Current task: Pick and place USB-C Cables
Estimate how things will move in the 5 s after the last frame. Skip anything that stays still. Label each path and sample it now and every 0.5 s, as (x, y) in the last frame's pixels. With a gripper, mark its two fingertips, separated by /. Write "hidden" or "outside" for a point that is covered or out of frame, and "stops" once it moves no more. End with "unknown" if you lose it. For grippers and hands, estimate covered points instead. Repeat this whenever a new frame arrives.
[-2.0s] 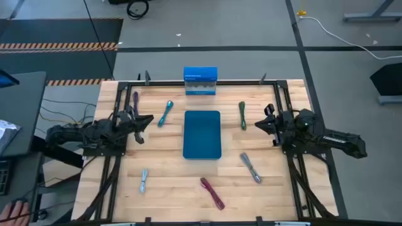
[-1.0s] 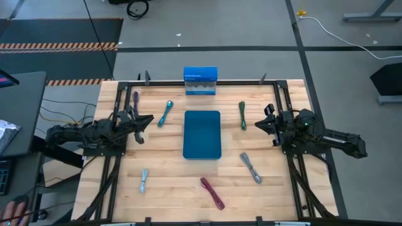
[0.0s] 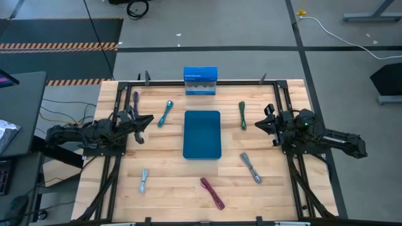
robot's left gripper: (153, 116)/(154, 117) (153, 116)/(154, 117) (153, 116)/(154, 117) (153, 116)/(154, 117) (153, 116)/(154, 117) (153, 116)/(154, 117) (153, 116)/(154, 117) (145, 103)/(150, 108) (156, 102)/(162, 106) (160, 108)/(167, 111) (162, 110)/(169, 114)

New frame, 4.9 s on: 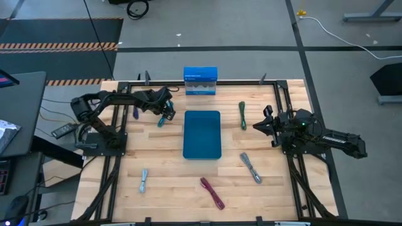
teal coiled cable: (166, 114) (166, 113) (177, 111) (188, 111) (194, 122) (197, 129) (199, 135) stops
robot's left gripper: (162, 110)/(168, 114) (167, 112)/(168, 112) (175, 102)/(176, 103) (189, 109)/(190, 109) (197, 121)/(197, 121) (199, 126)/(199, 126) (192, 123)/(198, 126) (156, 104)/(164, 108) (137, 93)/(145, 95) (135, 89)/(142, 90) (136, 96)/(141, 97)
robot's right gripper: (253, 127)/(253, 125) (253, 127)/(253, 125) (254, 126)/(253, 125) (254, 126)/(254, 125) (255, 125)/(255, 124) (256, 125)/(255, 124) (256, 125)/(255, 124) (256, 125)/(255, 124) (256, 126)/(255, 125) (257, 135)/(256, 134) (257, 136)/(257, 135)

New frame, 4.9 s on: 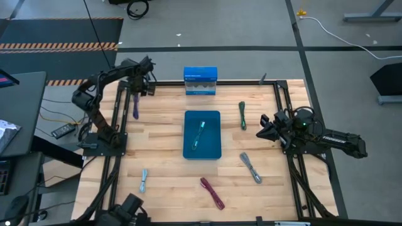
purple coiled cable: (136, 105) (136, 105) (136, 106) (136, 107) (136, 107) (136, 107) (137, 109) (141, 112) (159, 108) (176, 108) (188, 117)
robot's left gripper: (136, 95)/(141, 96) (132, 98)/(137, 101) (136, 105)/(140, 107) (137, 106)/(138, 107) (134, 108)/(136, 109) (132, 109)/(136, 112) (135, 113)/(136, 113) (138, 115)/(138, 115) (151, 108)/(151, 108) (176, 111)/(177, 111) (191, 122)/(191, 122)

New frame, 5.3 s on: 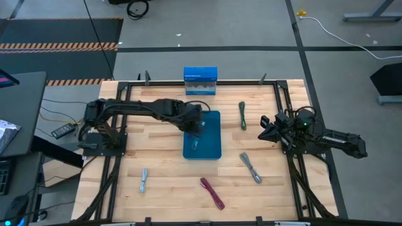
purple coiled cable: (191, 125) (190, 133) (189, 138) stops
robot's left gripper: (192, 128)/(193, 128) (193, 133)/(193, 133) (192, 140)/(194, 140) (195, 132)/(200, 134) (208, 113)/(213, 118) (225, 133)/(225, 138) (216, 123)/(217, 127) (204, 123)/(205, 127) (204, 136)/(203, 140) (202, 146)/(202, 151) (202, 146)/(202, 150)
robot's right gripper: (259, 138)/(258, 137) (260, 134)/(259, 133) (260, 128)/(259, 127) (259, 127)/(259, 126) (253, 130)/(253, 129) (257, 122)/(257, 121) (250, 113)/(250, 112) (243, 106)/(246, 104) (241, 114)/(244, 112) stops

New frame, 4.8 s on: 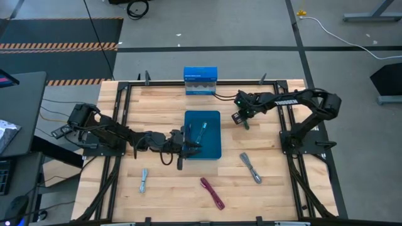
green coiled cable: (242, 116) (240, 119) (221, 112) (214, 122) (206, 132) (204, 139) stops
robot's right gripper: (241, 116)/(244, 115) (238, 119)/(238, 118) (220, 112)/(220, 112) (206, 130)/(207, 130) (205, 135)/(206, 134) (204, 136)/(207, 132) (209, 132)/(211, 129) (233, 142)/(236, 138) (247, 160)/(251, 156) (251, 170)/(255, 166) (251, 170)/(254, 166)

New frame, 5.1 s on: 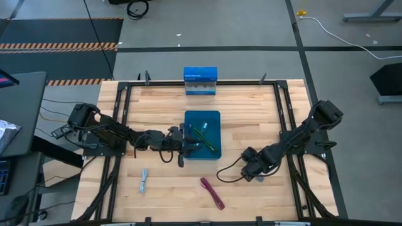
grey coiled cable: (251, 167) (251, 165) (247, 158) (234, 149) (224, 141) (216, 136) (209, 137) (205, 139) (202, 143) stops
robot's right gripper: (251, 169)/(255, 166) (253, 166)/(254, 165) (246, 159)/(246, 158) (233, 149)/(233, 148) (224, 143)/(225, 142) (217, 137)/(217, 137) (208, 140)/(208, 140) (206, 138)/(206, 137) (205, 140)/(207, 137) (211, 145)/(213, 140) (216, 155)/(218, 150)

